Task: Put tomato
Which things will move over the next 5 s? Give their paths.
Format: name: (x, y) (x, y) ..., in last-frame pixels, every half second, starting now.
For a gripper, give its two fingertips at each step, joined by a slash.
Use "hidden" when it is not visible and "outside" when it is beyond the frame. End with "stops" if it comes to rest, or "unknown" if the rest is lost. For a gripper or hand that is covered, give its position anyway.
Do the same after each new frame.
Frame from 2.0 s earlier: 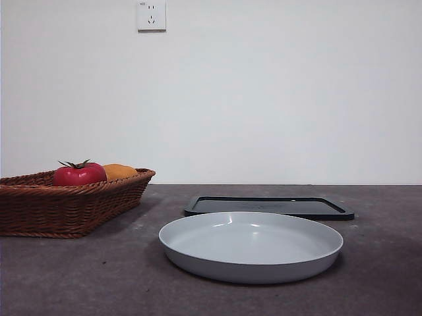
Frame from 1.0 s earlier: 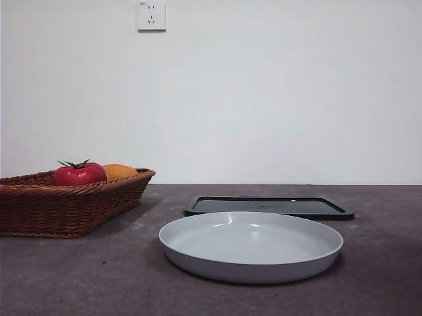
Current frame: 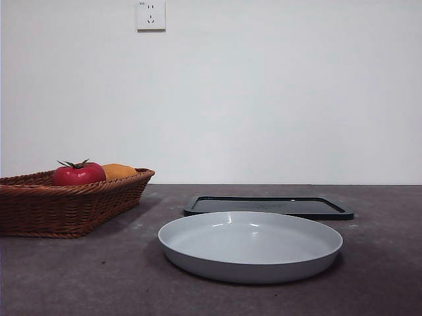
red tomato: (79, 185) (79, 185) (79, 185) (79, 185) (79, 185) (79, 185) (79, 185) (79, 185) (76, 178) (99, 144) (196, 155)
left gripper: outside outside outside (65, 25)/(81, 10) (69, 54)/(113, 12) (54, 66)/(115, 21) (39, 108)/(98, 104) (58, 169)/(110, 169) (53, 182)/(108, 180) (78, 149)/(130, 151) (170, 158)/(231, 164)
right gripper: outside outside outside (346, 19)/(361, 33) (318, 12)/(359, 45) (307, 9)/(359, 51) (307, 9)/(359, 51) (305, 5)/(356, 47) stops

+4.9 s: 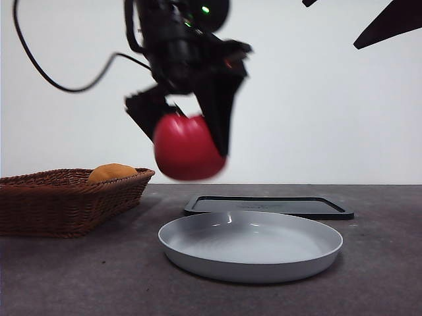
red tomato: (189, 147) (223, 185) (238, 209) (240, 216) (242, 217) (240, 217) (241, 217) (240, 217) (240, 217) (243, 216) (233, 188)
left gripper: (163, 150)/(224, 156) (196, 187)/(260, 194) (210, 209)/(275, 217) (205, 185)/(270, 178) (153, 114)/(211, 99) (82, 64)/(139, 44) (38, 41)/(96, 12) (28, 38)/(86, 6) stops
right gripper: (305, 5)/(356, 47) (305, 5)/(356, 47) (304, 5)/(355, 47) (304, 5)/(355, 47) (304, 5)/(355, 47) (304, 5)/(355, 47) (304, 5)/(355, 47) (263, 32)/(316, 72) (221, 127)/(279, 141) (209, 211)/(272, 205) (206, 206)/(261, 198)

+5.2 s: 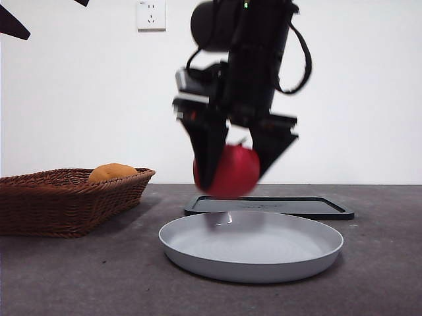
red tomato: (226, 171) (244, 153) (259, 182) (263, 187) stops
left gripper: (28, 38)/(86, 5) (28, 38)/(86, 5) (28, 38)/(86, 5) (28, 38)/(86, 5) (28, 38)/(86, 5) (28, 38)/(86, 5) (46, 28)/(65, 17) (51, 25)/(58, 21) outside outside outside
right gripper: (204, 190)/(253, 183) (224, 167)/(266, 167) (241, 194)/(284, 192) (270, 62)/(320, 64) outside outside outside outside outside outside outside

